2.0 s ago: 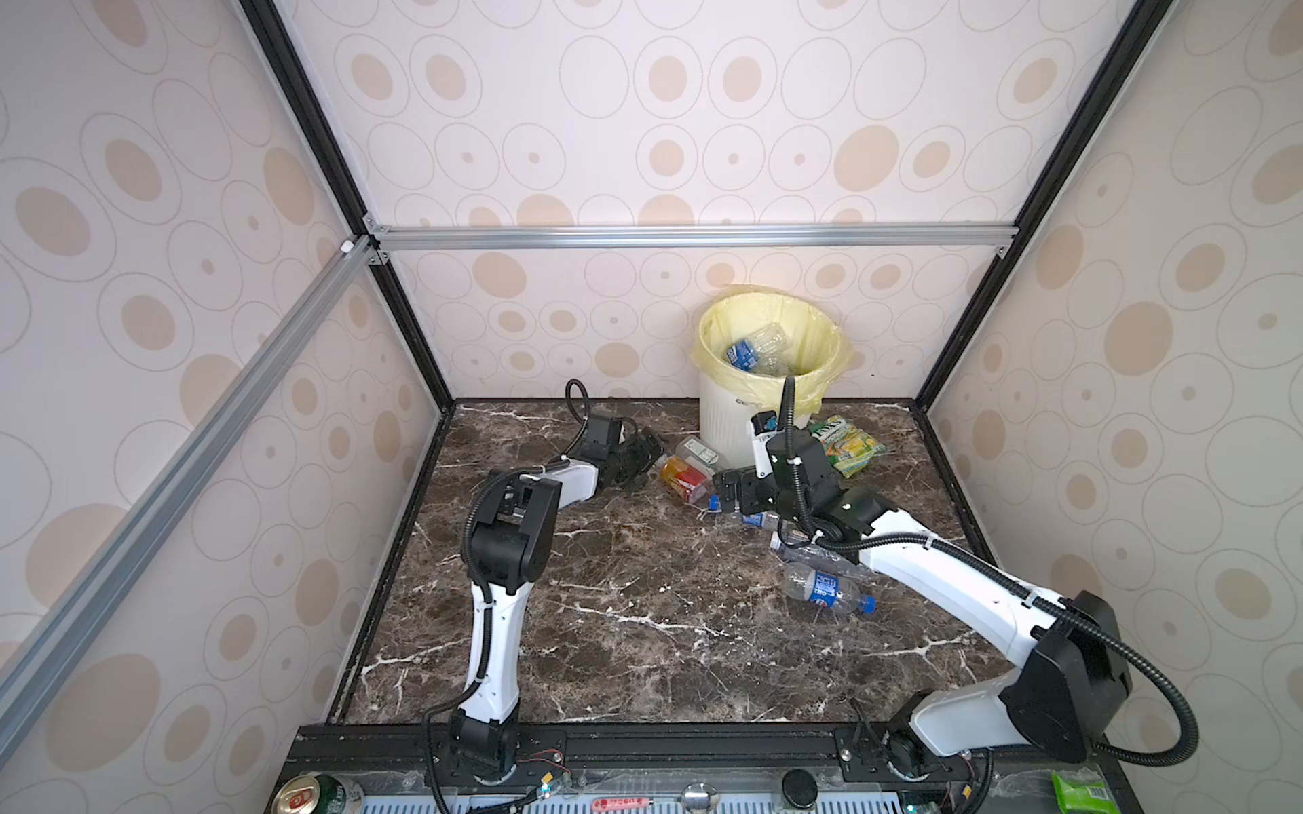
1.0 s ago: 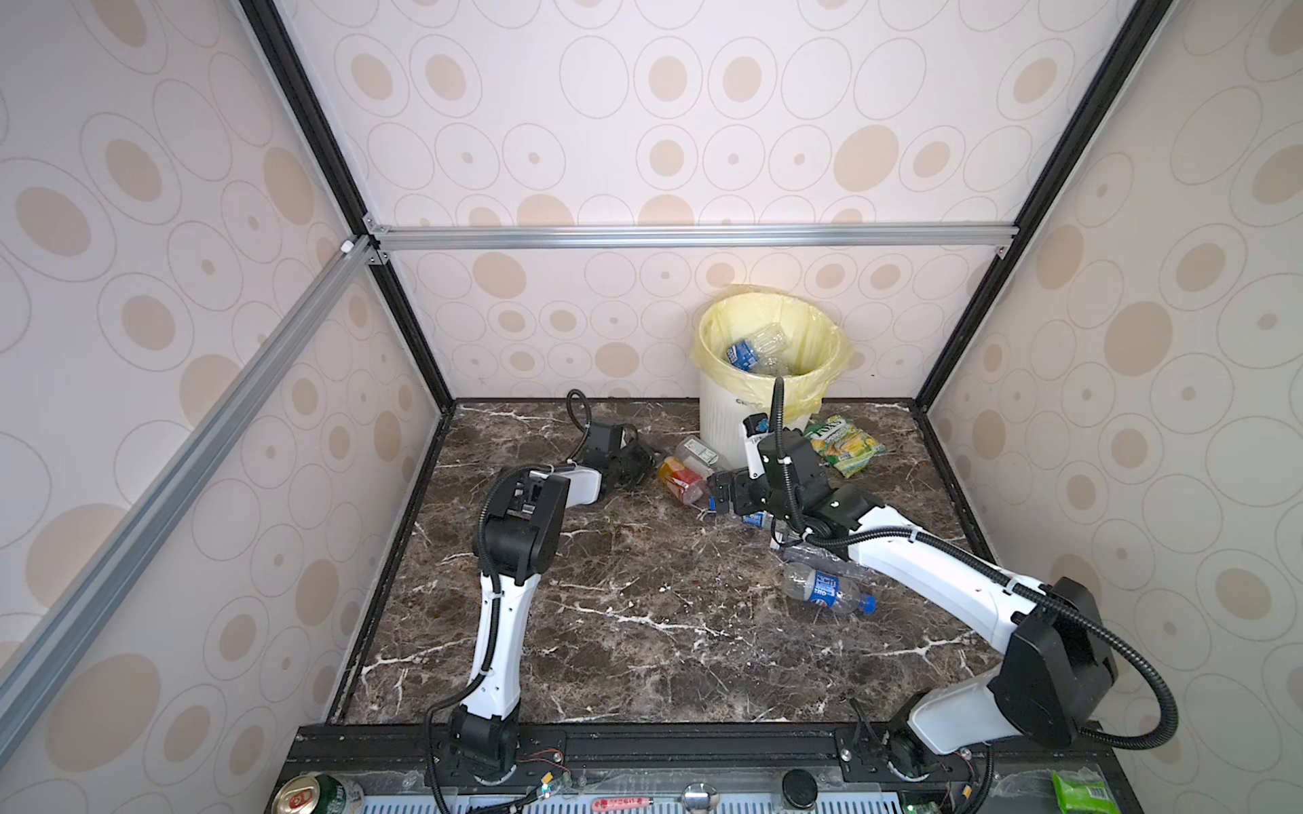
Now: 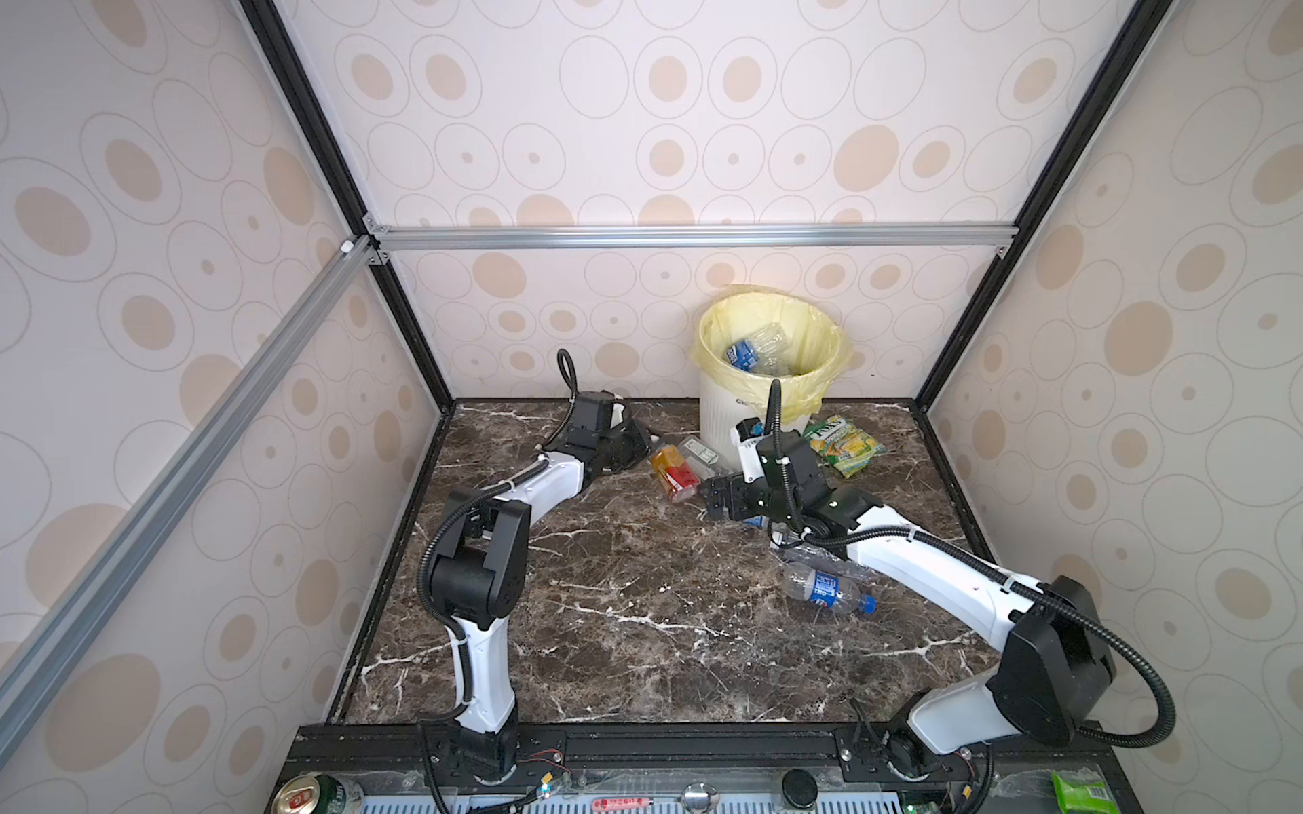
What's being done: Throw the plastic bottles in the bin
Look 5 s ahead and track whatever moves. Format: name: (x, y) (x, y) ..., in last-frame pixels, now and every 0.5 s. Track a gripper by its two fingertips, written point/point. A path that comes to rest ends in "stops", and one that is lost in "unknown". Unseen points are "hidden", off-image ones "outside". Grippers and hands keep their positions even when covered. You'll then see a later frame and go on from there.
orange drink bottle with red label: (672, 470) (689, 474) (702, 478) (704, 479) (721, 450) (772, 370) stops
robot's left gripper: (656, 446)/(665, 438) (681, 450)/(691, 444) (696, 455)/(705, 449) (694, 458)/(707, 448) (676, 441)/(703, 420) (671, 398)/(706, 380) (706, 371)/(750, 368) (696, 381)/(743, 379) (691, 398)/(737, 397) (651, 419)/(695, 406) (645, 450)/(682, 432)
robot's right gripper: (699, 489)/(743, 478) (693, 493)/(736, 485) (694, 493)/(724, 488) (698, 493)/(721, 489) (708, 484)/(730, 480) (764, 388)/(789, 386) (849, 281)/(881, 279) (764, 291)/(811, 295) (791, 288)/(846, 293) (783, 345)/(835, 348) (767, 414)/(816, 412)

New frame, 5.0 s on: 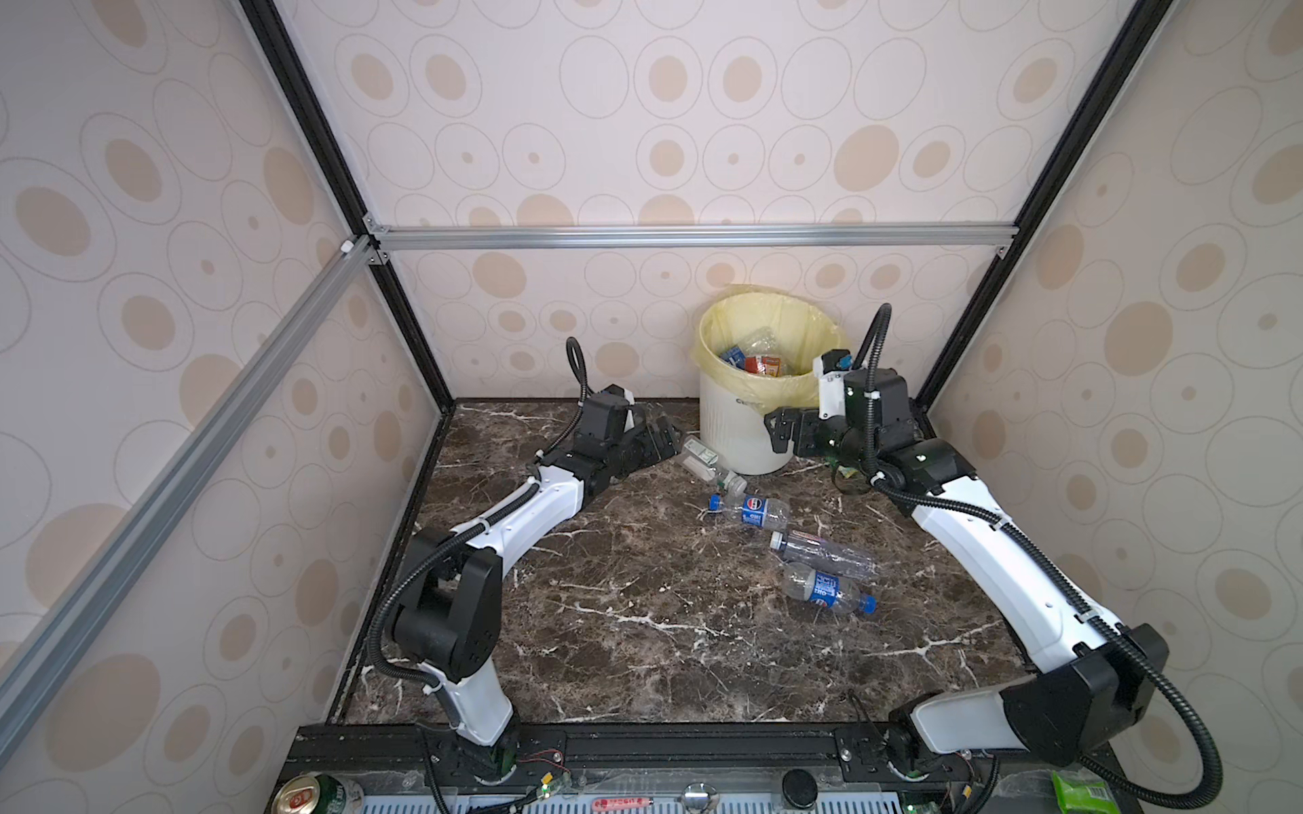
clear bottle with pale green-white label: (711, 464) (713, 466) (715, 469) (718, 472) (723, 472) (725, 475) (727, 476) (723, 474) (728, 478) stops
robot's left gripper: (645, 451)/(683, 434) (658, 456)/(695, 444) (673, 446)/(708, 443) (680, 459)/(711, 459) (690, 460)/(722, 464) (684, 439)/(719, 445) (685, 447)/(718, 452) (689, 471)/(723, 476) (685, 475)/(722, 482) (684, 457)/(721, 473) (692, 465)/(727, 482)
robot's right gripper: (766, 418)/(816, 417) (759, 451)/(806, 450) (757, 459)/(804, 459) (757, 457)/(804, 456) (758, 460)/(805, 460) (761, 461)/(809, 461) (763, 462)/(811, 461) stops

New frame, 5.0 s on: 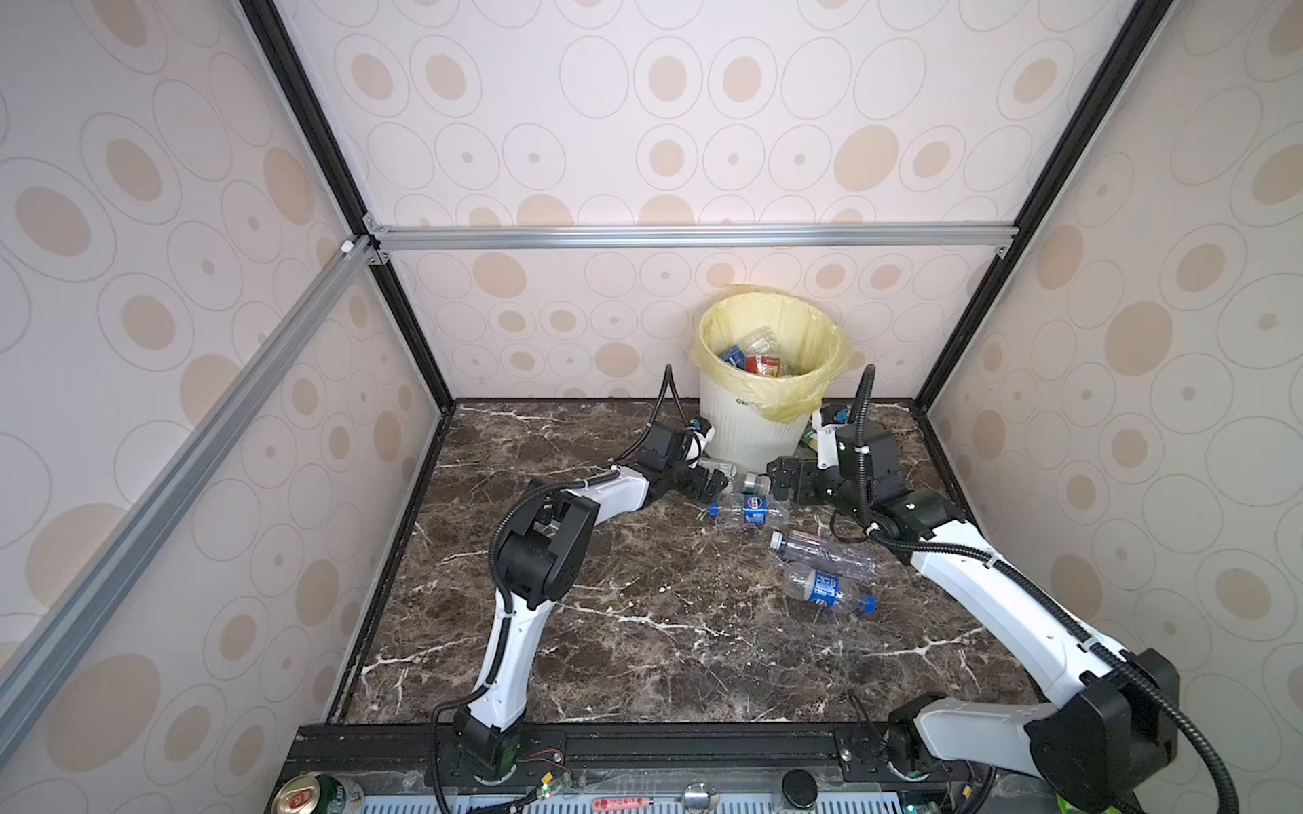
robot's left gripper: (692, 465)/(727, 482) (696, 483)/(732, 498) (697, 476)/(734, 488) (687, 449)/(723, 460) (700, 465)/(734, 476) (712, 480)/(746, 491) (701, 470)/(738, 485) (702, 467)/(736, 487) (718, 474)/(746, 492) (728, 492)/(754, 509) (734, 495)/(761, 512)

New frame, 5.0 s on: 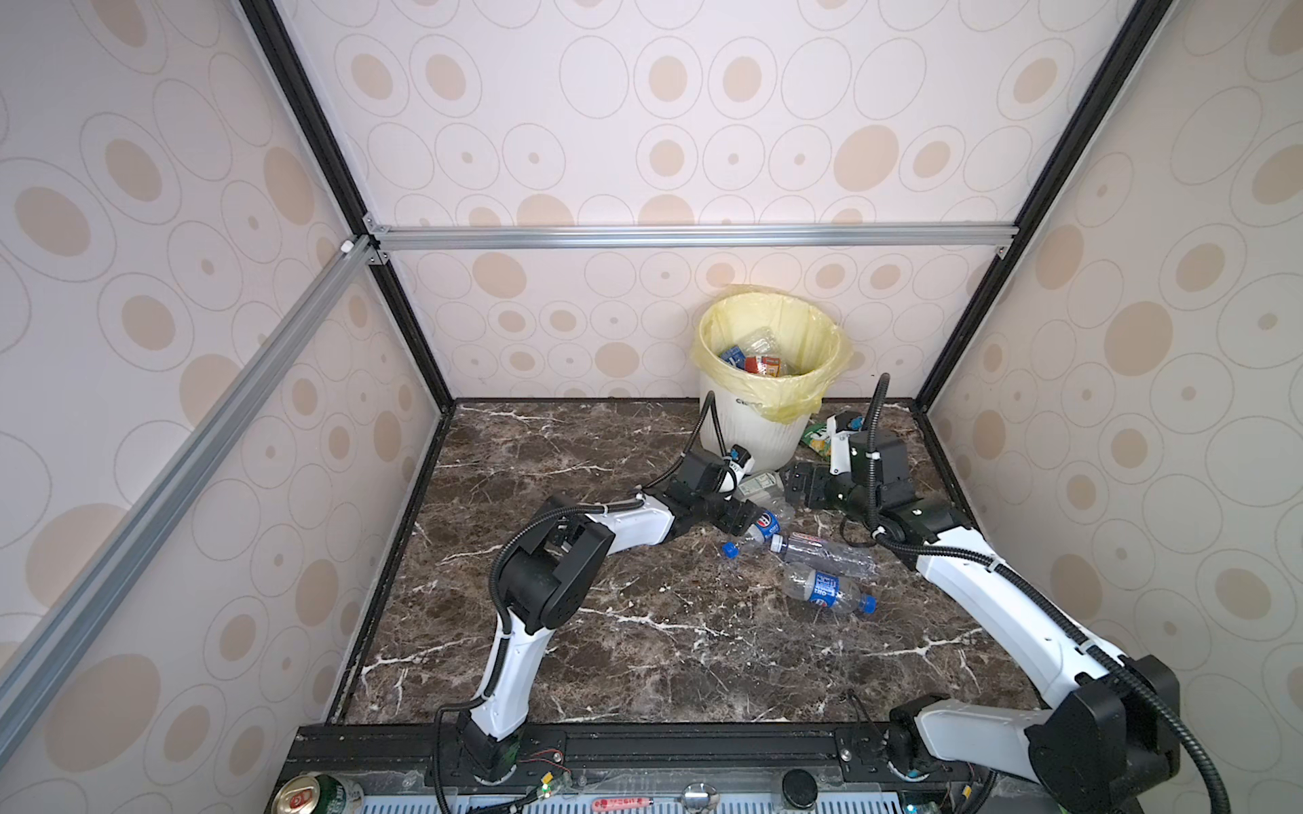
clear bottle with pale green-white label: (757, 486) (761, 486) (763, 486) (763, 486) (765, 482) (773, 469) (782, 456) (810, 474) (834, 427) (858, 380) (916, 257)
robot's left gripper: (734, 495)/(761, 512) (741, 464)/(770, 484) (740, 484)/(764, 501) (743, 487)/(765, 502) (744, 491)/(762, 504) (739, 482)/(758, 495) (752, 469)/(772, 483) (782, 485)/(802, 500) (786, 480)/(812, 499) (761, 442)/(806, 474) (741, 426)/(790, 459)
robot's right gripper: (783, 470)/(831, 473) (787, 472)/(835, 475) (789, 472)/(836, 476) (788, 471)/(835, 476) (787, 472)/(834, 477) (787, 472)/(833, 479) (797, 469)/(839, 488) (802, 458)/(833, 485) (806, 456)/(824, 476) (842, 364)/(865, 380) (902, 236)/(930, 252)

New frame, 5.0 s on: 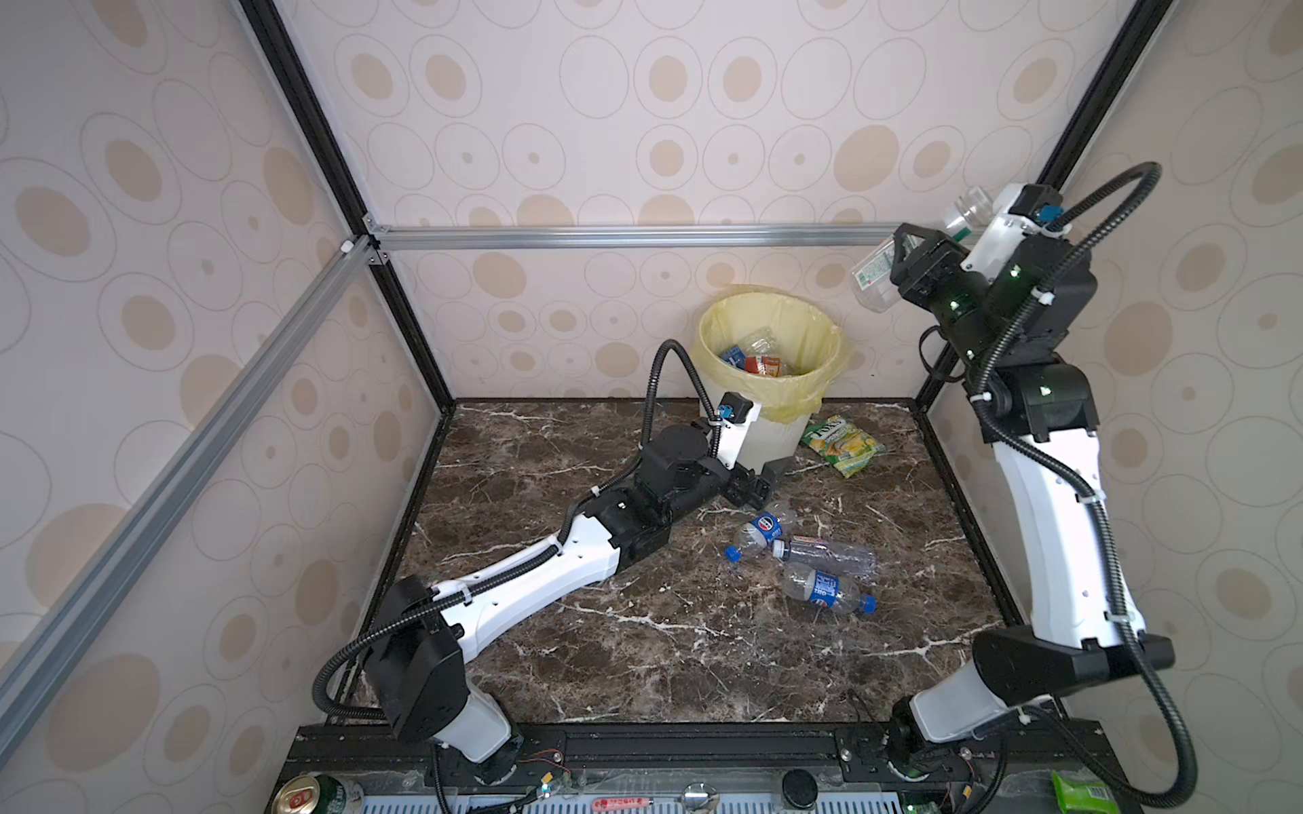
clear bottle with pale green-white label: (920, 248) (769, 336) (750, 351) stops
Pepsi bottle with blue cap: (761, 529) (761, 529) (761, 529) (762, 529) (763, 529) (761, 529) (758, 525) (738, 516) (719, 492) (692, 478) (681, 484)
robot's left gripper: (740, 425)/(788, 458) (725, 431)/(773, 461) (716, 445)/(764, 472) (723, 493)/(765, 518) (726, 524)/(765, 547) (727, 539)/(762, 559) (737, 538)/(758, 549) (718, 530)/(737, 539) (699, 505)/(719, 510) (675, 498)/(692, 497) (665, 513)/(680, 508)
robot's right gripper: (897, 232)/(924, 248) (780, 312)/(819, 334) (817, 273)/(861, 297) (827, 360)/(875, 379) (816, 462)/(863, 479) (809, 486)/(852, 505) (810, 481)/(851, 502) (803, 485)/(842, 508) (787, 484)/(818, 510) (719, 470)/(747, 494) (673, 458)/(698, 479)

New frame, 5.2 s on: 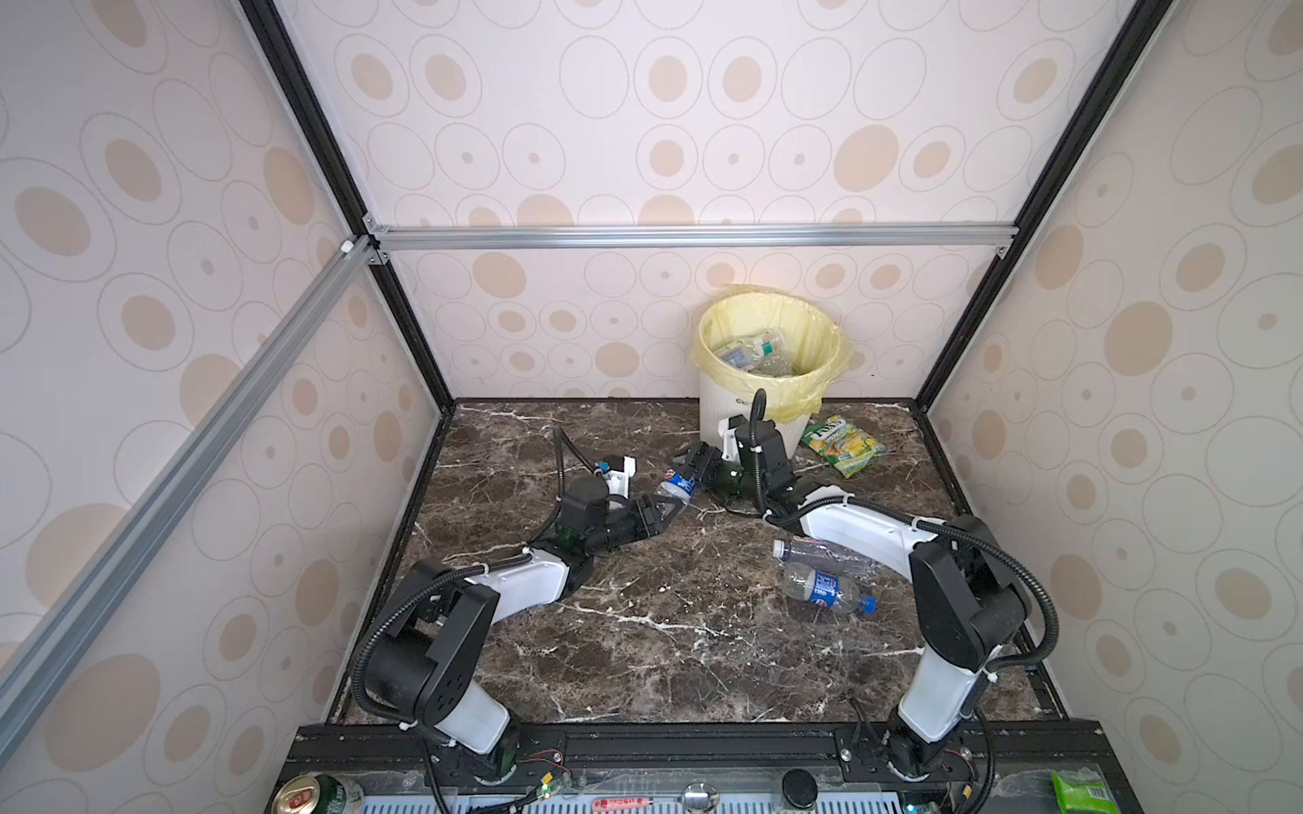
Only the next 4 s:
Pepsi bottle with blue cap: (678, 486) (680, 484) (692, 486) (765, 418) (852, 315) (836, 294) (786, 339) (776, 358) (776, 358)
robot's left gripper: (666, 508)/(679, 503) (658, 504)/(675, 497) (638, 502)/(668, 490) (636, 449)/(673, 442) (718, 378)/(764, 388) (728, 369)/(777, 383) (715, 399)/(763, 413) (707, 408)/(755, 421) (706, 462)/(750, 476)
robot's right gripper: (666, 459)/(688, 478) (665, 465)/(681, 477) (683, 468)/(700, 477) (742, 409)/(763, 416) (846, 279)/(870, 290) (855, 232)/(878, 245) (800, 308)/(839, 335) (825, 273)/(866, 303) (832, 344)/(878, 369)

